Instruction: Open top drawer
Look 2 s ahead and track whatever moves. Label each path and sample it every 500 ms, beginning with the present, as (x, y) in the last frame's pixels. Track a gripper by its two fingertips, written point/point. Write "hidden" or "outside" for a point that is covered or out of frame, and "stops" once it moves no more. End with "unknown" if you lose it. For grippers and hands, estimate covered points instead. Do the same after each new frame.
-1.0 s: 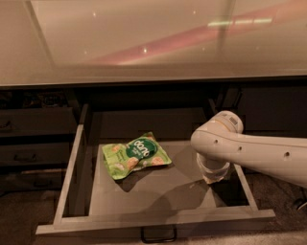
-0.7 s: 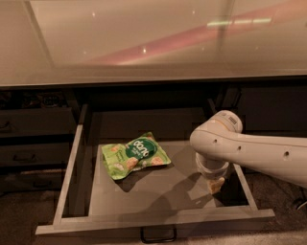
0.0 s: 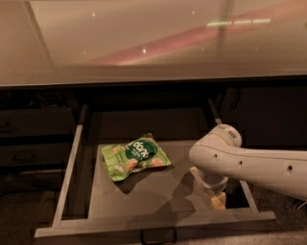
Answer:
grey drawer: (153, 176) (153, 182) (153, 186) stops
green chip bag: (135, 157) (135, 163) (135, 167) stops
robot gripper: (220, 210)/(191, 169) (223, 218)/(193, 171) (227, 223)/(194, 174) (233, 217)/(201, 168) (242, 205)/(204, 145)

